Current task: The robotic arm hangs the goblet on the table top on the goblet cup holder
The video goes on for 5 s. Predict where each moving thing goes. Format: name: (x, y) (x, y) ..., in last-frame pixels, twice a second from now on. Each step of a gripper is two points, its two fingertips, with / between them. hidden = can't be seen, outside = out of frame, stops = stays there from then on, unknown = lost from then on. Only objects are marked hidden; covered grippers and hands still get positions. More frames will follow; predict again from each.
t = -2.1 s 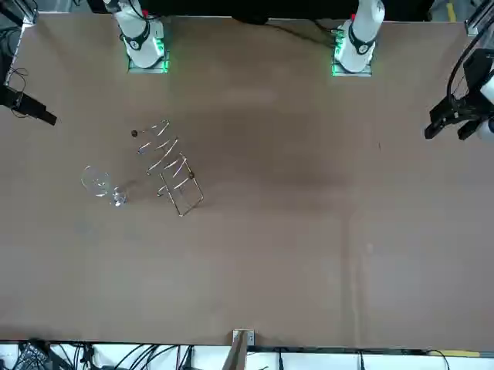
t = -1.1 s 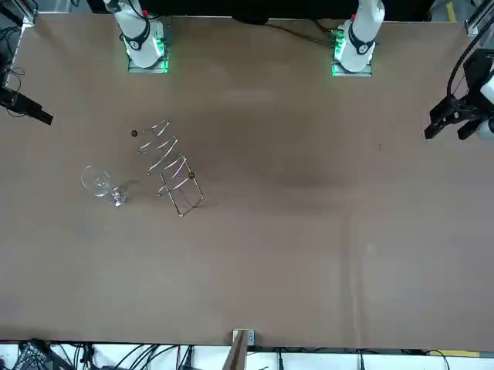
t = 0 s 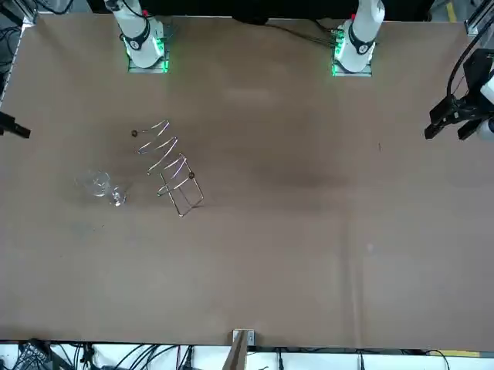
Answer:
left gripper: (30, 132)/(29, 136) (29, 153)/(28, 157) (37, 177)/(36, 180) (47, 182)/(46, 185) (57, 187)/(56, 191) (64, 182)/(62, 187) (66, 177)/(63, 185) (67, 174)/(65, 185) (69, 173)/(67, 186) (73, 173)/(70, 188) (74, 172)/(72, 186)

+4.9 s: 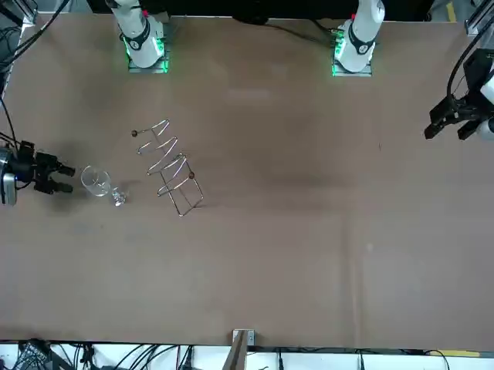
left gripper: (75, 173)/(73, 189) (72, 171)/(71, 177) (65, 173)/(70, 169) (65, 175)/(71, 166) (68, 172)/(71, 169) (69, 167)/(68, 178) (69, 165)/(65, 188) (74, 170)/(69, 196) (82, 174)/(76, 200) (88, 176)/(83, 203) (96, 180)/(91, 207)

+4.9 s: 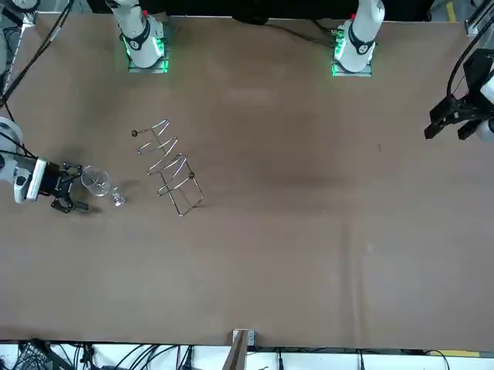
left gripper: (94, 180)/(89, 207) (101, 181)/(97, 207) (104, 180)/(99, 206) (107, 181)/(102, 207) (109, 184)/(105, 209) (111, 185)/(106, 211) (112, 187)/(107, 214) (112, 189)/(107, 215) (115, 190)/(109, 216) (117, 193)/(112, 215) (119, 200)/(116, 212)

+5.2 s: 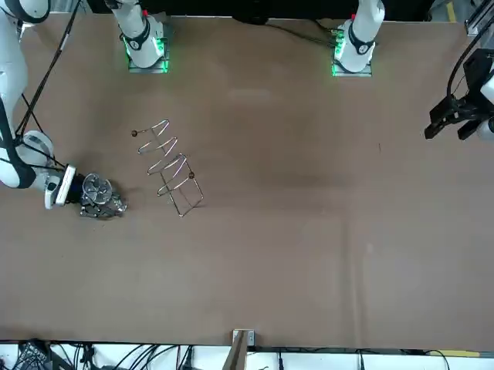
clear glass goblet: (103, 192) (103, 193) (102, 197) (101, 198) (100, 197) (93, 199) (86, 200) (81, 203) (80, 206) (80, 211) (81, 215)
left gripper: (120, 203)/(118, 211) (120, 204)/(119, 210) (122, 203)/(120, 208) (122, 203)/(121, 208) (122, 203)/(120, 208) (114, 205)/(113, 209) (107, 206)/(105, 210) (100, 209)/(99, 213) (94, 211)/(92, 215) (86, 211)/(85, 216) (79, 212)/(77, 217)

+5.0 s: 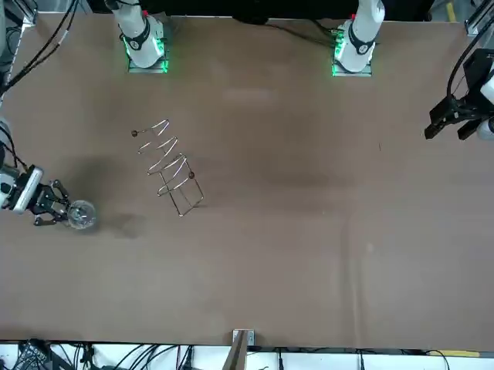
clear glass goblet: (81, 215) (82, 219) (83, 224) (83, 228) (87, 221) (90, 215) (93, 208) (93, 199) (89, 193) (90, 187) (95, 187)
left gripper: (79, 212)/(77, 217) (78, 213)/(76, 217) (78, 214)/(76, 218) (77, 214)/(75, 219) (83, 204)/(81, 208) (88, 193)/(87, 196) (94, 182)/(93, 185) (96, 173)/(95, 177) (95, 168)/(95, 171) (96, 163)/(96, 166) (102, 168)/(102, 171)

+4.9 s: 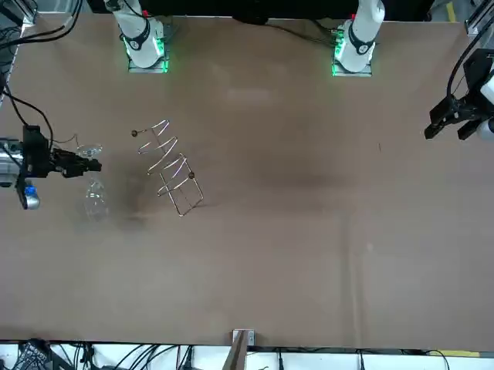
clear glass goblet: (94, 186) (99, 191) (108, 193) (121, 194) (130, 200) (138, 202) (144, 200) (151, 199) (157, 198) (159, 196) (160, 191)
left gripper: (101, 166)/(101, 169) (106, 173)/(106, 176) (114, 178)/(114, 181) (127, 181)/(127, 184) (137, 188)/(137, 191) (145, 191)/(145, 194) (151, 190)/(151, 193) (159, 188)/(159, 191) (164, 188)/(164, 191) (167, 185)/(167, 188) (167, 180)/(167, 183)

